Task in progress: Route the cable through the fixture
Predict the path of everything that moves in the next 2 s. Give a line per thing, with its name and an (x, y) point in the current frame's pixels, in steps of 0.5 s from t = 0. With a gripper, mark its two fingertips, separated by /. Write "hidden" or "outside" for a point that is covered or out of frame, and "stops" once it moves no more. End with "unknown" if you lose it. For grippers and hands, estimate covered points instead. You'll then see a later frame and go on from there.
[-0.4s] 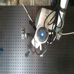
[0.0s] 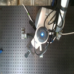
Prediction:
white cable with tape marks: (44, 36) (45, 35) (45, 34) (45, 33) (44, 33)
robot's right gripper: (40, 36)/(41, 36) (41, 35)/(42, 34) (42, 33)/(42, 33) (42, 32)/(42, 31) (42, 32)/(42, 31)

